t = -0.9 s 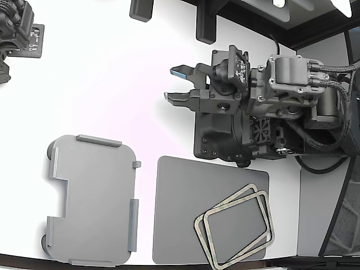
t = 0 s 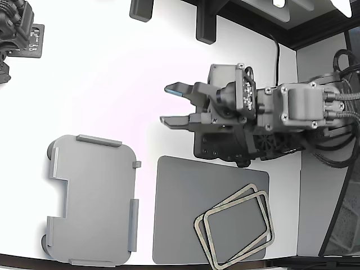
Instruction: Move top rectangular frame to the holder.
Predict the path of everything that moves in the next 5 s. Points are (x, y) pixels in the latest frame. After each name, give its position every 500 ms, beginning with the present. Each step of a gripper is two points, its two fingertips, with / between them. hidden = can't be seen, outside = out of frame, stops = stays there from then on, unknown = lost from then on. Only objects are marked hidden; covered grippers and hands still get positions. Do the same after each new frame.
beige rectangular frame: (240, 228) (240, 228) (240, 228) (240, 228) (240, 228) (240, 228) (240, 228) (240, 228) (239, 229) (246, 231) (201, 235)
right gripper: (165, 89)/(160, 120) (183, 172)/(181, 161) (200, 210)/(197, 187) (214, 220)/(210, 205) (222, 216)/(218, 201) (224, 213)/(221, 198) (222, 213)/(218, 201) (222, 211)/(219, 202) (221, 209)/(220, 205) (230, 207)/(229, 204) (205, 196)/(205, 199)

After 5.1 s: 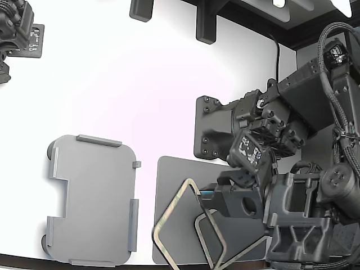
beige rectangular frame: (190, 236) (119, 208) (100, 205) (98, 204) (97, 203) (96, 202) stops
right gripper: (198, 193)/(199, 197) (151, 179)/(150, 183) (132, 174)/(130, 178) (131, 174)/(129, 178) (130, 174)/(128, 178) (129, 174)/(127, 178) (128, 174)/(127, 178) (127, 171)/(126, 179) (129, 163)/(126, 176) (147, 137)/(136, 154) (169, 86)/(162, 110)

